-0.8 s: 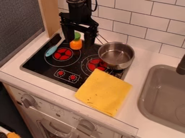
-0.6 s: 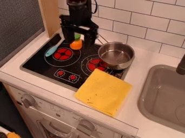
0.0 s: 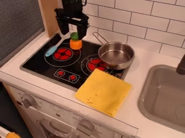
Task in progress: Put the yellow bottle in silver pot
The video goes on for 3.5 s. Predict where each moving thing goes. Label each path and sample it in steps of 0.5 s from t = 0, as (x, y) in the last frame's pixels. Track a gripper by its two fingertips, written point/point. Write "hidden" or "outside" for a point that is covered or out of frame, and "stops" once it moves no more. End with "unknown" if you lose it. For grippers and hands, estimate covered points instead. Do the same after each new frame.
orange bottle with green cap: (76, 41) (76, 41) (76, 41) (75, 41) (86, 39) (108, 42) (117, 46) (119, 49)
black robot gripper: (65, 34)/(81, 39) (67, 35)/(81, 38) (68, 39)/(80, 42) (69, 40)/(79, 43) (79, 37)/(89, 40) (101, 39)/(112, 43) (109, 44)/(120, 48) (112, 46)/(123, 51)

